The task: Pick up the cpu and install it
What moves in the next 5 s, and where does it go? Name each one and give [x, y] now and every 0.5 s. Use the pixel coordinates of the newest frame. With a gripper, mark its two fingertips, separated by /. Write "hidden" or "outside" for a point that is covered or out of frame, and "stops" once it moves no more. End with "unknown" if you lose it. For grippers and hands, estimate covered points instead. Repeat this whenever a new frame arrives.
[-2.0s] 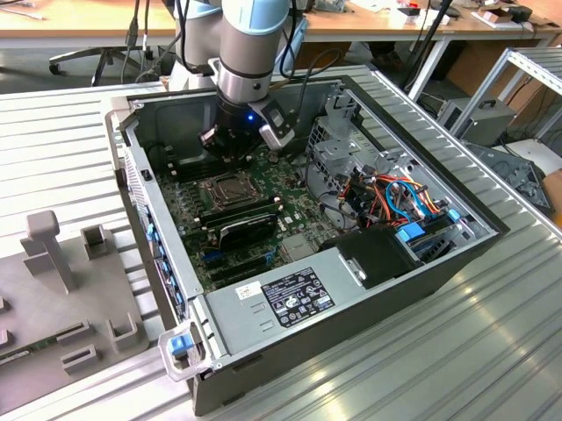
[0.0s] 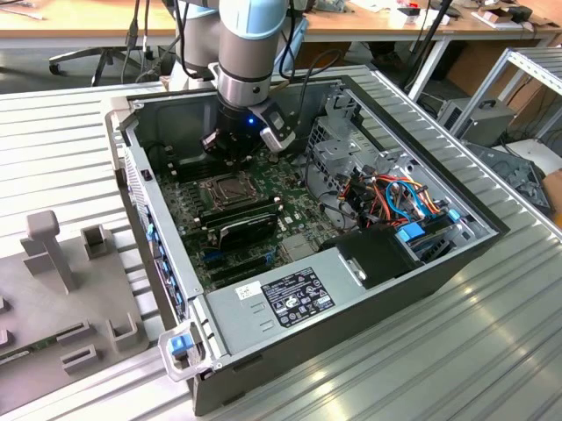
gripper: [234, 169]/[234, 169] [235, 169]/[234, 169] [235, 167]/[234, 167] [235, 167]/[235, 167] [235, 169]/[235, 169] [236, 167]/[235, 167] [236, 161]/[236, 161] [237, 160]/[236, 160] [236, 160]/[235, 160] [228, 161]/[227, 161] [220, 161]/[220, 161]

